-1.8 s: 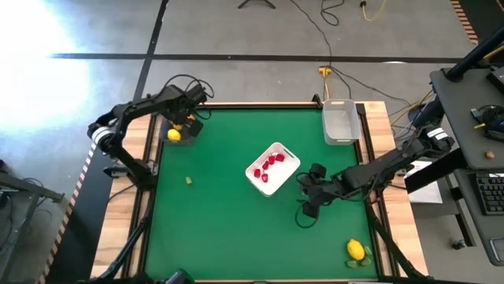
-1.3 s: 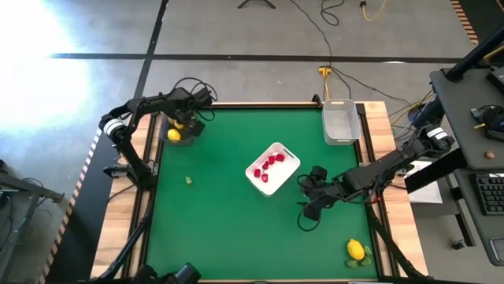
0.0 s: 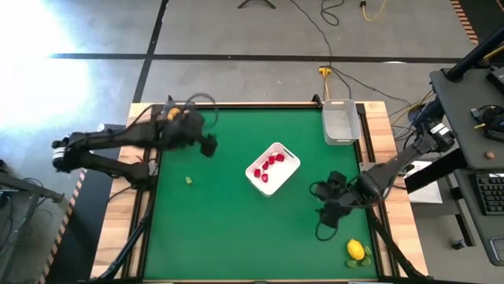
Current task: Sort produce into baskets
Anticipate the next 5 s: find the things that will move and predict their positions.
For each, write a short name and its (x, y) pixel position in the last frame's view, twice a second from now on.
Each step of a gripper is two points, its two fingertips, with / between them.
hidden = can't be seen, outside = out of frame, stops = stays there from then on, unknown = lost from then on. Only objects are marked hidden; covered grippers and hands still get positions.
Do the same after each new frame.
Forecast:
yellow lemon: (356, 249) (356, 249) hidden hidden (331, 235) hidden hidden hidden (263, 134) (259, 136) (257, 137)
white basket of red berries: (272, 169) (272, 169) (272, 169) (272, 169) (272, 169) (272, 169) (271, 173) (269, 179) (267, 184) stops
robot's left gripper: (203, 124)/(216, 134) (228, 180)/(228, 202) (238, 208)/(238, 229) (246, 218)/(245, 241) (237, 193)/(244, 214) (236, 176)/(245, 194) (226, 144)/(237, 158) (225, 138)/(236, 150) (239, 137)/(244, 149) (243, 139)/(248, 151) (253, 130)/(253, 144)
robot's right gripper: (316, 211)/(320, 193) (340, 241)/(349, 224) (351, 256)/(362, 240) (351, 254)/(361, 243) (335, 246)/(341, 235) (292, 178)/(296, 167) (280, 135)/(286, 126) (272, 150)/(276, 142) (261, 141)/(265, 132) (255, 141)/(262, 127) (269, 156)/(274, 140)

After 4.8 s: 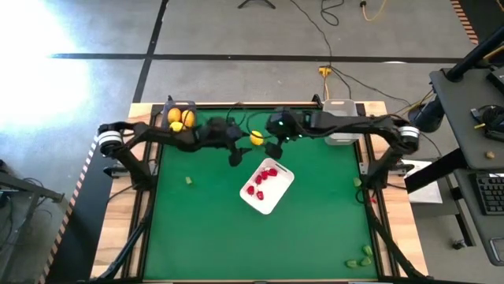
yellow lemon: (257, 138) (257, 137) (257, 137) (257, 137) (255, 137) (243, 135) (226, 133) (207, 133) (188, 133) stops
robot's left gripper: (250, 136)/(253, 149) (248, 130)/(245, 143) (250, 125)/(246, 137) (259, 130)/(254, 142) (259, 135)/(253, 146) (255, 138)/(252, 145) (229, 131)/(229, 140) (187, 117)/(194, 123) (177, 126)/(186, 130) (179, 125)/(188, 129) (187, 124)/(199, 131)
robot's right gripper: (263, 144)/(269, 129) (284, 169)/(292, 154) (293, 173)/(302, 159) stops

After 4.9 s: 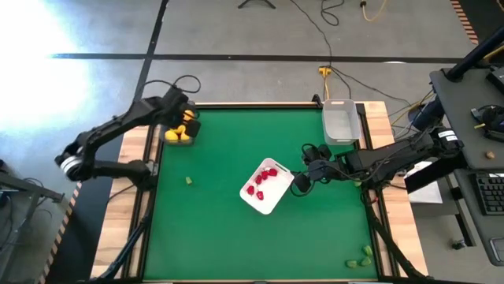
white basket of red berries: (267, 186) (267, 186) (267, 186) (267, 186) (267, 186) (267, 186) (263, 186) (254, 186) stops
small green vegetable: (189, 181) hidden hidden hidden hidden hidden (247, 149) (272, 143) hidden hidden (304, 171)
robot's left gripper: (181, 121)/(194, 127) (192, 167)/(200, 178) (185, 174)/(197, 181) (181, 179)/(195, 182) (185, 181)/(195, 181) (209, 172)/(210, 173) (243, 143)/(244, 144) (272, 142)/(273, 144) (309, 160)/(309, 161) (308, 170)/(308, 174) (297, 163)/(298, 172)
robot's right gripper: (291, 171)/(301, 158) (291, 171)/(301, 158) (291, 165)/(302, 152) (286, 163)/(297, 150) (288, 159)/(299, 145) (291, 164)/(299, 146) (297, 180)/(306, 165) (288, 178)/(296, 161) (316, 191)/(326, 174) (320, 192)/(329, 176) (314, 186)/(320, 169)

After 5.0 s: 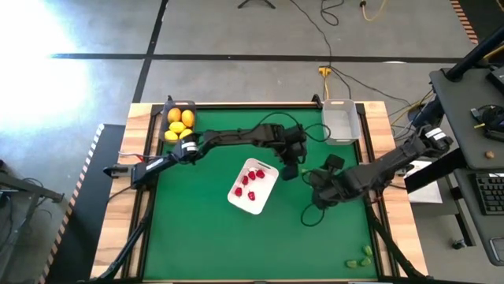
small green vegetable: (304, 171) hidden hidden hidden hidden hidden hidden (335, 123) hidden (335, 123) (335, 123)
robot's left gripper: (297, 163)/(298, 172) (282, 176)/(282, 184) (266, 164)/(267, 173) (240, 154)/(240, 165) (230, 144)/(231, 154) (237, 144)/(239, 154) (236, 143)/(238, 153) (236, 143)/(238, 153) (236, 143)/(238, 154) (241, 144)/(244, 154) (246, 145)/(248, 155)
robot's right gripper: (314, 186)/(320, 169) (305, 182)/(310, 165) (306, 181)/(311, 164) (305, 176)/(308, 166) (302, 162)/(302, 161) (329, 122)/(330, 122) (332, 122)/(333, 121) (332, 118)/(339, 114) (314, 148)/(321, 143) (344, 189)/(349, 181) (354, 190)/(357, 182)

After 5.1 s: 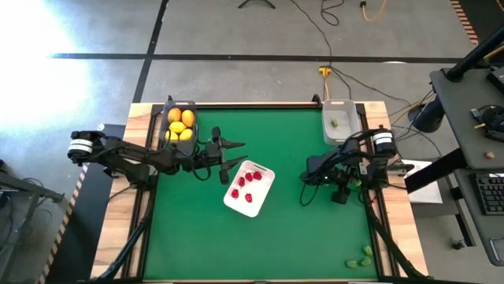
small green vegetable: (358, 182) (353, 181) (348, 181) (343, 180) (337, 168) (332, 155) hidden hidden (333, 115) stops
robot's left gripper: (246, 145)/(248, 155) (246, 145)/(248, 155) (246, 145)/(248, 155) (246, 145)/(248, 155) (246, 145)/(248, 155) (246, 145)/(248, 155) (246, 145)/(248, 155) (246, 145)/(248, 155) (238, 140)/(240, 150) (234, 135)/(238, 144) (236, 146)/(239, 156)
robot's right gripper: (355, 191)/(358, 182) (353, 190)/(357, 177) (350, 187)/(353, 176) (340, 186)/(342, 174) (341, 185)/(343, 178) (332, 158)/(333, 155) (331, 122)/(334, 120) (332, 117)/(337, 115) (329, 111)/(336, 108) (307, 167)/(311, 162) (344, 242)/(354, 235)

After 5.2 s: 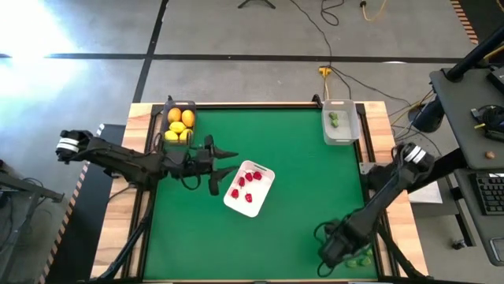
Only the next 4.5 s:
small green vegetable: (352, 263) hidden hidden hidden hidden hidden hidden hidden (341, 122) (341, 122)
robot's left gripper: (238, 154)/(240, 165) (239, 176)/(239, 187) (239, 179)/(238, 190) (238, 178)/(238, 189) (237, 180)/(237, 190) (233, 180)/(233, 191) (229, 167)/(230, 178) (227, 160)/(230, 171) stops
robot's right gripper: (342, 260)/(355, 251) (346, 273)/(358, 262) (350, 272)/(358, 263) (353, 271)/(358, 263) (340, 254)/(343, 250) (318, 158)/(322, 155) (338, 119)/(342, 118) (336, 116)/(342, 115) (331, 113)/(342, 111) (297, 155)/(305, 149)

